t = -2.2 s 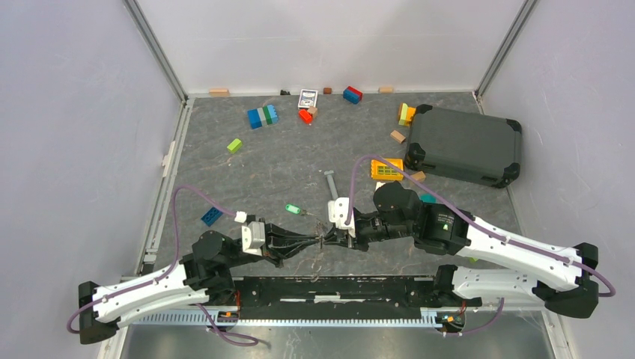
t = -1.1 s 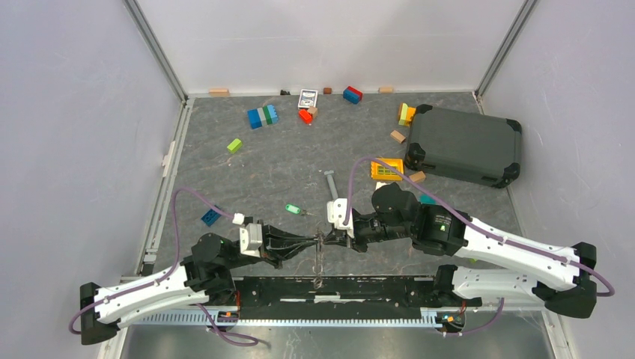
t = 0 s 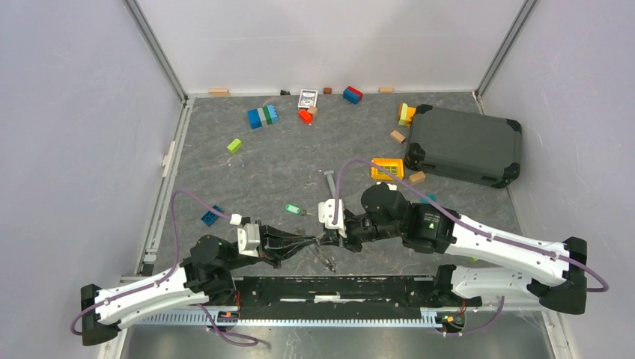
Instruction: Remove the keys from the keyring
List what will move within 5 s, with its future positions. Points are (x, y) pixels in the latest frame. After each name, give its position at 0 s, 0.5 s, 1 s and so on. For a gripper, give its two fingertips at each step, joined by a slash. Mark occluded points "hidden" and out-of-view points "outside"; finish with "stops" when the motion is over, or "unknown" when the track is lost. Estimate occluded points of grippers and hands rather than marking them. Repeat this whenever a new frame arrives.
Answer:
large metal keyring: (317, 251) (319, 258) (319, 257) (317, 255) (315, 253) (322, 244) (328, 239) (331, 240) (334, 241) (334, 249) (332, 250)
robot's left gripper: (316, 238)/(316, 238) (316, 238)/(316, 238) (315, 237)/(315, 237) (315, 238)/(315, 238) (315, 238)/(315, 238) (311, 231)/(313, 244) (310, 228)/(312, 239) (318, 229)/(322, 242) (323, 224)/(329, 241) (329, 227)/(333, 241) (334, 231)/(335, 235)
robot's right gripper: (320, 242)/(320, 242) (320, 251)/(319, 248) (321, 246)/(321, 239) (316, 244)/(316, 237) (314, 241)/(314, 241) (322, 237)/(322, 237) (343, 229)/(343, 229) (349, 226)/(349, 226) (344, 229)/(344, 229) (339, 232)/(339, 232) (338, 234)/(338, 234)

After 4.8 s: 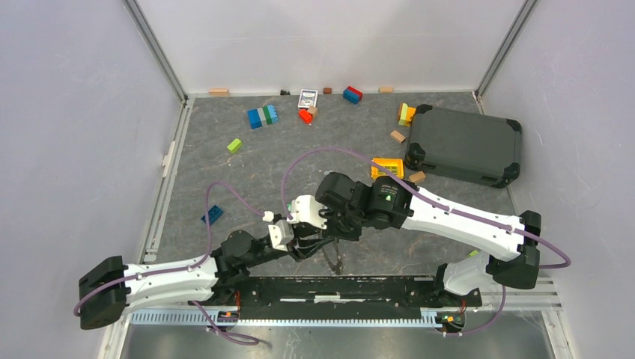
large metal keyring: (332, 251) (330, 250) (327, 250) (321, 252) (315, 255) (310, 258) stops
robot's left gripper: (331, 228)/(334, 237) (335, 234)/(335, 234) (327, 236)/(327, 236) (311, 238)/(311, 238) (308, 242)/(308, 242) (307, 243)/(307, 243) stops
robot's right gripper: (338, 233)/(338, 233) (339, 235)/(339, 235) (335, 236)/(336, 225) (326, 244)/(326, 231) (320, 244)/(320, 235) (316, 245)/(316, 236) (313, 245)/(313, 240) (313, 242)/(313, 242) (314, 240)/(314, 240) (314, 242)/(314, 242) (316, 245)/(316, 236)

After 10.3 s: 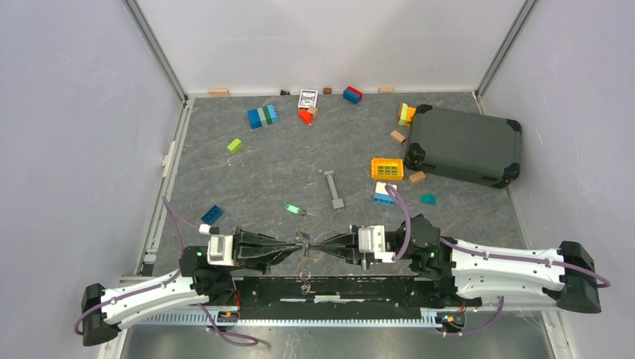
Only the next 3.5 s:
large metal keyring: (305, 259) (302, 256) (296, 248) (286, 232) (271, 220) stops
key with black tag: (306, 247) (312, 255) stops
robot's left gripper: (302, 244)/(302, 244) (301, 244)/(301, 244) (298, 217)/(298, 217) (273, 213)/(273, 213) (239, 215)/(249, 211) (218, 212)/(241, 200) (231, 208)/(259, 200) (238, 204)/(265, 196)
robot's right gripper: (308, 246)/(308, 246) (308, 245)/(308, 245) (335, 212)/(337, 210) (350, 205)/(353, 203) (352, 206)/(357, 203) (350, 209)/(362, 201) (370, 194)/(387, 188) (388, 197)/(415, 189)

